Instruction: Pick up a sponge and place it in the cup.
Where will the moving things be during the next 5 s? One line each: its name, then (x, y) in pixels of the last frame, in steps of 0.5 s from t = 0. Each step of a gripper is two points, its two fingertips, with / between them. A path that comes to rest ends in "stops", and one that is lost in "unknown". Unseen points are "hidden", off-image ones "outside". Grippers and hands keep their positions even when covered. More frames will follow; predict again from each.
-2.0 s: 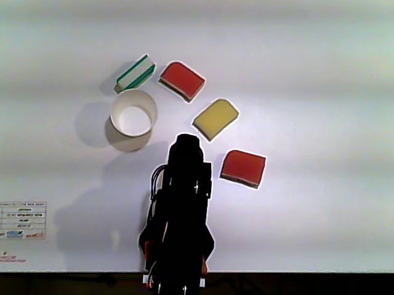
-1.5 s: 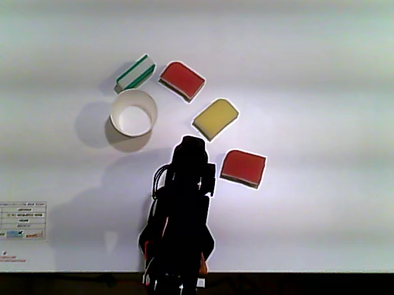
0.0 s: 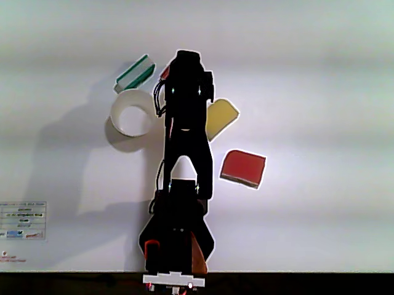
red sponge: (182, 81) (182, 81) (182, 81) (184, 77) (186, 71) (185, 71) (171, 80) (149, 94) (137, 107) (138, 118) (138, 118)
black robot gripper: (176, 73)/(198, 71) (177, 77)/(201, 71) (175, 83)/(197, 68) (177, 82)/(192, 65) (180, 79)/(191, 63) (180, 78)/(190, 63) (167, 87)/(176, 72) (146, 102)/(153, 86) (134, 112)/(143, 95) (135, 115)/(151, 96) (142, 118)/(160, 100)

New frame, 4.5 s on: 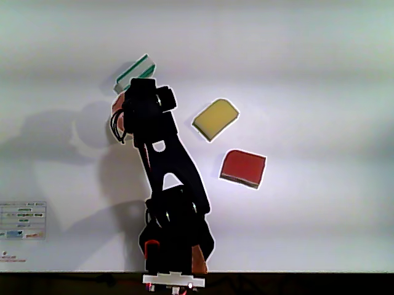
black robot gripper: (135, 115)/(151, 96) (142, 118)/(160, 100) (169, 137)/(182, 126) (180, 148)/(189, 144) (183, 151)/(189, 151) stops

